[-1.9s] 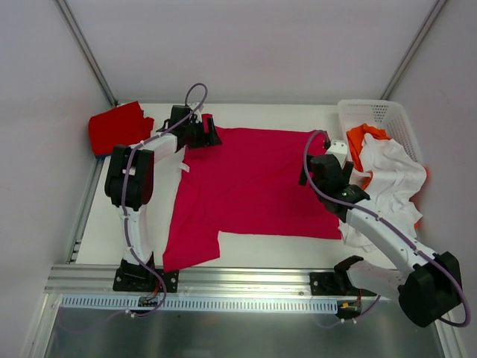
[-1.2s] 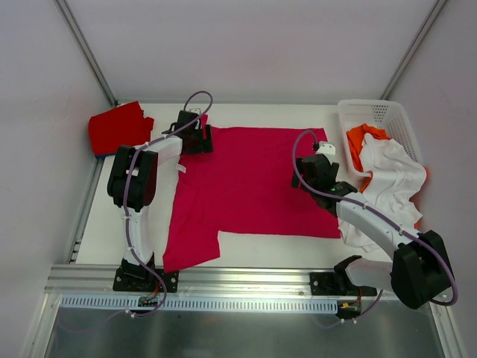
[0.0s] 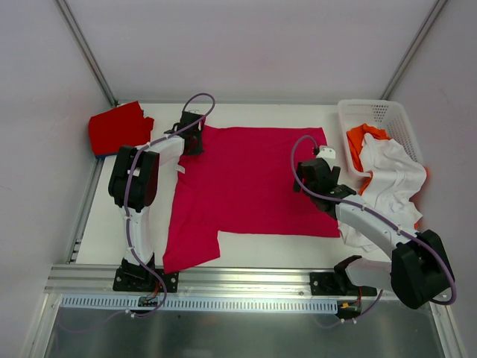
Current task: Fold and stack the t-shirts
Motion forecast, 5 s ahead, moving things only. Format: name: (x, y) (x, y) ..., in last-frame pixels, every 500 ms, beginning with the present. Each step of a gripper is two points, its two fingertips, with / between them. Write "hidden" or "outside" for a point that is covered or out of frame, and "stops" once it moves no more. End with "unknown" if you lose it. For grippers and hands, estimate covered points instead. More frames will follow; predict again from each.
crimson t-shirt: (244, 187) (244, 187) (242, 186) (239, 185) (238, 185) (238, 185) (238, 185) (237, 185) (232, 185) stops
robot's left gripper: (198, 152)/(198, 152) (196, 151)/(196, 151) (180, 145)/(181, 145) (160, 144)/(162, 144) (143, 146)/(167, 142) (170, 182)/(196, 178) (162, 202)/(188, 198) (160, 207)/(186, 204) (149, 211)/(173, 202) (126, 217)/(144, 196) (153, 194)/(174, 179)
robot's right gripper: (301, 182)/(323, 185) (301, 183)/(323, 186) (301, 184)/(323, 186) (300, 184)/(323, 186) (301, 184)/(323, 186) (298, 186)/(320, 188) (296, 187)/(318, 189) (298, 187)/(320, 189) (298, 189)/(320, 191) (298, 190)/(320, 191) (292, 187)/(313, 188)

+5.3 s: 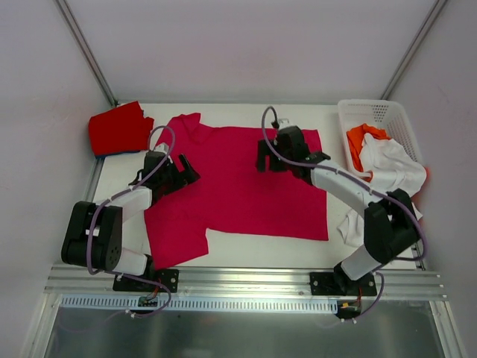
robot's left gripper: (179, 185)/(199, 175) (182, 185)/(201, 179) (169, 184)/(188, 177) (162, 189)/(182, 179) stops
robot's right gripper: (257, 165)/(277, 163) (206, 130)/(223, 130) (193, 132)/(207, 136) (192, 137)/(204, 142) (196, 138)/(209, 143) (193, 133)/(207, 138) (197, 134)/(201, 136) (199, 132)/(199, 132) (207, 126)/(207, 126) (226, 109)/(226, 109) (230, 98)/(243, 109)

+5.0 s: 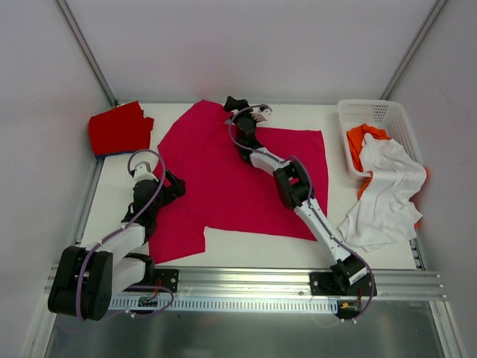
robot's left gripper: (163, 191)/(182, 180) (163, 191)/(183, 180) (162, 184)/(183, 174) (147, 226)/(169, 207) (153, 254)/(167, 230) (151, 254)/(166, 231) (155, 251)/(169, 231) (164, 240)/(166, 239) (166, 238)/(167, 237) (168, 235)/(168, 234) (169, 234)/(169, 233)
robot's right gripper: (230, 98)/(242, 109) (248, 102)/(272, 108) (275, 179)/(302, 179) (276, 212)/(302, 209) (274, 224)/(300, 222) (276, 221)/(302, 220) (280, 226)/(306, 225) (282, 228)/(308, 228) (285, 232)/(312, 234) (308, 231)/(333, 243) (311, 231)/(335, 244)

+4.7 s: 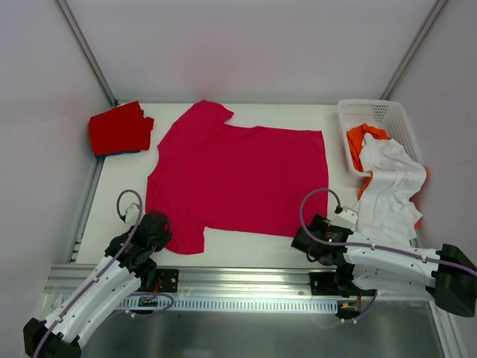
robot's left gripper: (168, 234)/(169, 234) (169, 233)/(169, 233) (169, 233)/(169, 232) (169, 234)/(169, 233) (169, 233)/(170, 232) (169, 233)/(170, 232) (170, 233)/(170, 232) (170, 233)/(171, 233) (170, 233)/(171, 233) (170, 233)/(171, 233) (172, 218)/(173, 218)
robot's right gripper: (314, 234)/(339, 247) (306, 228)/(330, 240) (302, 218)/(321, 233) (311, 231)/(311, 231) (310, 232)/(313, 235) (298, 234)/(315, 245) (296, 233)/(312, 244) (295, 228)/(311, 239) (304, 236)/(304, 236) (304, 236)/(304, 236) (308, 228)/(308, 228)

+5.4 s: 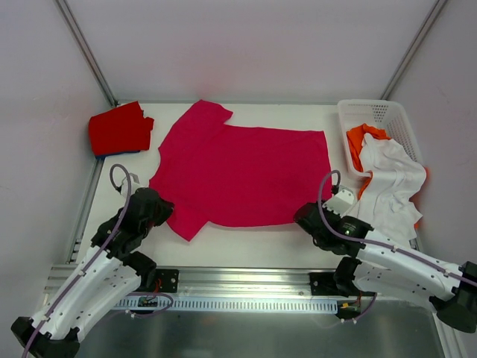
crimson t-shirt: (235, 173) (238, 167) (239, 162) (239, 160) (239, 158) stops
robot's left gripper: (172, 204)/(172, 204) (184, 185)/(185, 185) (179, 176)/(180, 176) (173, 172)/(174, 172) (169, 159)/(170, 159) (171, 161)/(171, 160) (161, 157)/(181, 144) (167, 117)/(190, 107) (174, 107)/(195, 102) (172, 106)/(192, 100) (173, 114)/(189, 104)
robot's right gripper: (312, 217)/(312, 217) (314, 203)/(314, 203) (312, 192)/(312, 192) (312, 183)/(312, 183) (308, 175)/(308, 175) (307, 173)/(307, 173) (304, 154)/(327, 159) (302, 132)/(329, 137) (306, 188)/(333, 193) (298, 184)/(323, 189) (299, 182)/(325, 187)

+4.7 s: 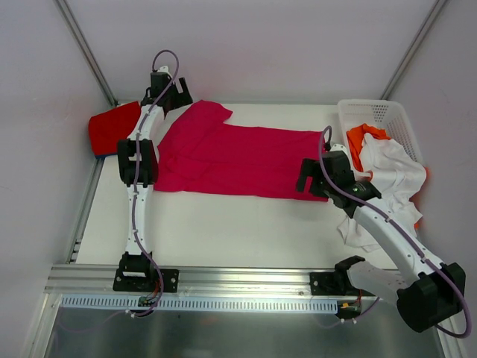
robot's left gripper: (172, 106)/(191, 99) (177, 115)/(191, 104) (189, 115)/(199, 105) (195, 115)/(196, 115) (197, 118)/(197, 117) (193, 122)/(193, 122) stops
robot's right gripper: (298, 184)/(323, 188) (301, 183)/(327, 187) (303, 184)/(329, 188) (299, 183)/(325, 188) (289, 143)/(311, 150) (311, 130)/(331, 140) (305, 119)/(323, 131) (303, 123)/(320, 135) (304, 124)/(320, 137) stops

